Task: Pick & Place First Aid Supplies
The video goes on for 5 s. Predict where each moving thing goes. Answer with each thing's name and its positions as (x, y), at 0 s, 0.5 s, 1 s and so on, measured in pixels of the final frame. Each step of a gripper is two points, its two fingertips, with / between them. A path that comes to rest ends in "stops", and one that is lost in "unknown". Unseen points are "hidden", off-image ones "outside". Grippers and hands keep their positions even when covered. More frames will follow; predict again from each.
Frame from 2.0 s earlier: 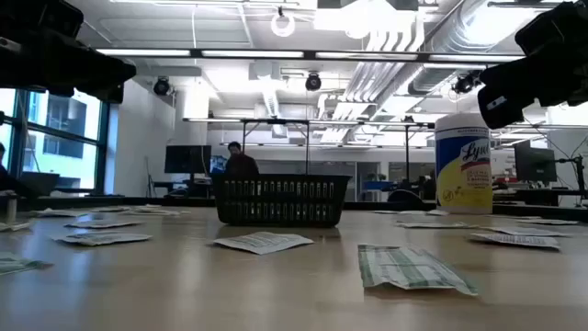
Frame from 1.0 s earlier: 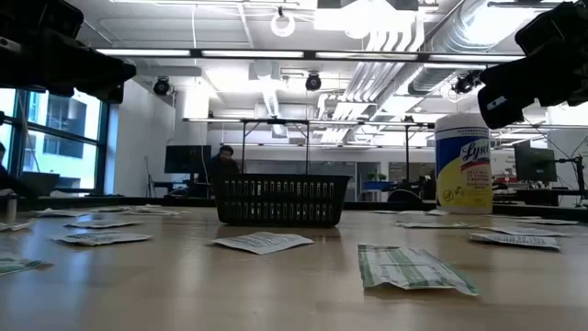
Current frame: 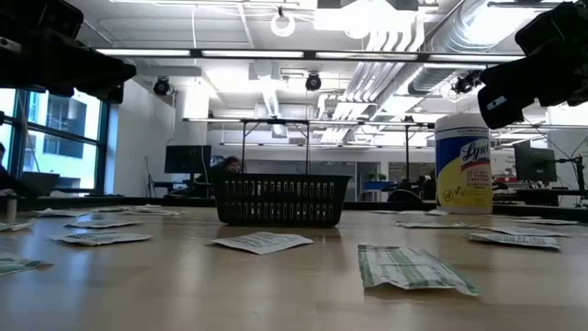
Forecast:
white and green flat packet: (435, 225) (435, 225) (435, 225) (435, 225) (435, 225) (432, 225) (424, 222) (424, 215) (413, 202) (350, 132) hidden
robot's right gripper: (483, 77)/(482, 78) (471, 78)/(470, 79) (454, 49)/(454, 49) (446, 74)/(445, 75) (421, 148)/(410, 151) (400, 221)/(391, 219) (397, 227)/(389, 225) (394, 227)/(393, 226) (387, 198)/(387, 198) (330, 103)/(330, 103) (270, 150)/(270, 150)

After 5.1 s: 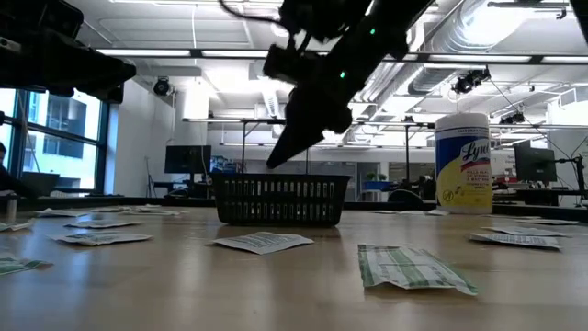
white packet with dark print: (515, 241) (515, 241) (515, 241) (515, 241) (515, 241) (515, 241) (515, 241) (515, 240) (514, 237) (520, 189) (449, 117)
robot's right gripper: (267, 165)/(267, 165) (266, 164)/(266, 163) (363, 77)/(353, 82) (508, 125)/(484, 134) (526, 128)/(509, 135) (524, 160)/(519, 161) (477, 218)/(479, 213) (470, 234)/(474, 229) (478, 251)/(478, 249) (492, 192)/(492, 192) (429, 106)/(429, 106)

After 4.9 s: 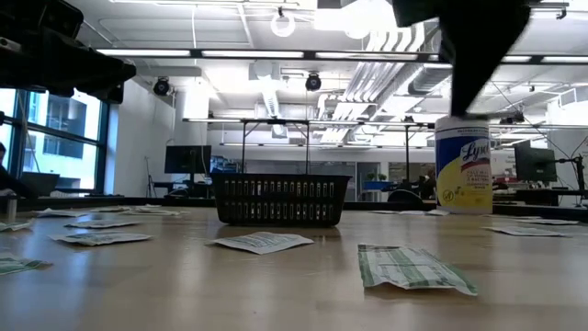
white packet with dark print: (476, 117) (343, 119) hidden hidden hidden hidden hidden hidden hidden hidden hidden
robot's right gripper: (453, 117)/(453, 117) (327, 118)/(327, 118) (294, 170)/(294, 170) (307, 192)/(308, 192) (298, 140)/(301, 140) (280, 34)/(283, 42) (325, 21)/(325, 21) (301, 36)/(301, 36) (330, 24)/(330, 24) (499, 172)/(499, 172) (475, 204)/(480, 201)

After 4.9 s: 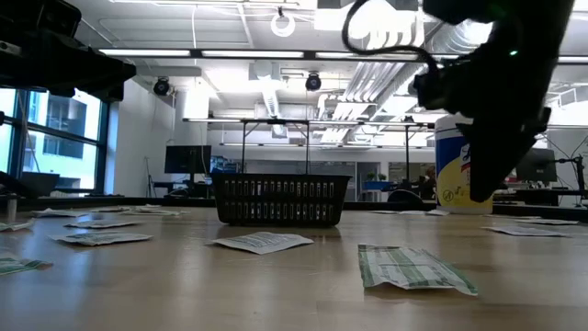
green-striped gauze packet: (412, 268) (412, 268) (413, 268) (402, 264) (387, 259) hidden hidden hidden hidden hidden hidden
robot's right gripper: (476, 202)/(480, 200) (424, 154)/(422, 164) (367, 217)/(368, 216) (366, 257)/(365, 253) (359, 196)/(359, 196) (263, 45)/(263, 45) (297, 160)/(297, 160) (305, 160)/(313, 162) (418, 96)/(421, 99) (512, 152)/(510, 151) (538, 227)/(528, 223)

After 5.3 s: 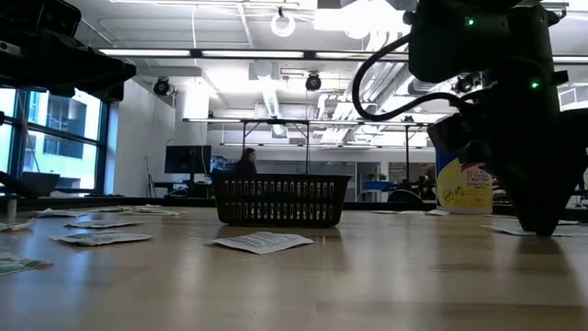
white packet with fine print: (526, 231) (493, 237) (491, 236) (488, 235) (481, 236) (471, 238) (462, 240) (460, 241) (463, 241) (464, 240) (429, 196)
robot's right gripper: (549, 248)/(537, 244) (471, 198)/(459, 201) (466, 214)/(458, 211) (473, 249)/(464, 246) (475, 253)/(475, 253) (462, 196)/(461, 196) (536, 190)/(519, 193) outside/(561, 210) (488, 247)/(470, 239) (496, 279)/(487, 272) (491, 218)/(491, 218)

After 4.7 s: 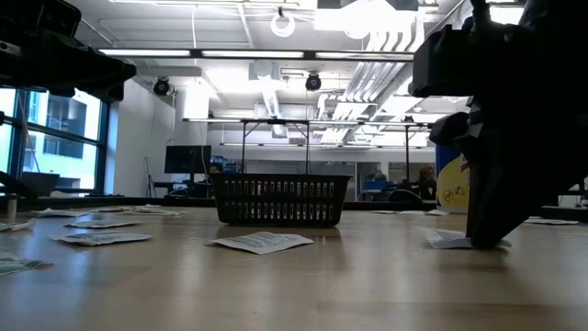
white packet with fine print: (464, 239) (405, 167) (332, 133) hidden hidden hidden hidden hidden hidden hidden hidden
robot's right gripper: (493, 276)/(492, 275) (441, 160)/(441, 160) (323, 127)/(323, 127) (308, 177)/(308, 177) (313, 190)/(315, 190) (373, 121)/(374, 121) (548, 146)/(546, 148) outside outside outside outside

